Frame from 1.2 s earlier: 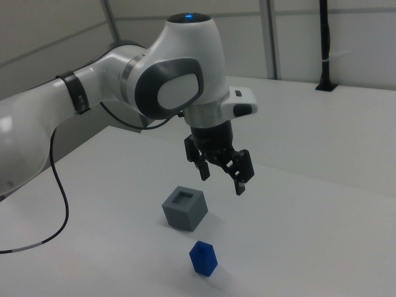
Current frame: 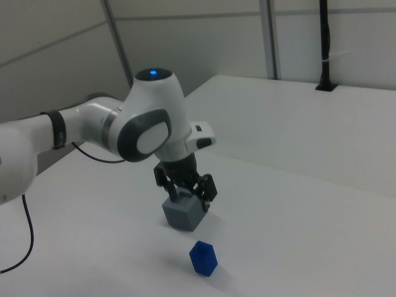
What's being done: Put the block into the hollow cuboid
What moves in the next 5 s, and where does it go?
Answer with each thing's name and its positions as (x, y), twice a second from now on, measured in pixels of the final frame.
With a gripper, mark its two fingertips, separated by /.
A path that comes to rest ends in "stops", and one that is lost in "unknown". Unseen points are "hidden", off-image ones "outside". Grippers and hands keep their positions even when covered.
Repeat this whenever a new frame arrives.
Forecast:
blue block: (203, 259) (203, 259) (203, 259) (203, 259) (199, 230) (195, 202) (191, 173) (187, 180) (183, 187) (180, 193) (180, 193)
gripper: (206, 207)/(176, 198) (215, 239)/(186, 230) (218, 248)/(191, 241) (211, 252)/(186, 248) (207, 254)/(191, 251) (206, 208)/(191, 204) (194, 174)/(180, 169) (183, 187)/(170, 182) (181, 190)/(168, 186) (186, 191)/(164, 184) (188, 177)/(162, 170)

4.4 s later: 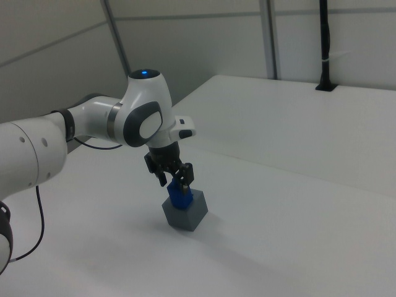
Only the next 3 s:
gripper: (184, 192)/(166, 186) (184, 179)/(159, 171) (206, 182)/(177, 175) (212, 187)/(183, 180) (219, 191)/(189, 182) (221, 192)/(191, 183) (227, 195)/(196, 185)

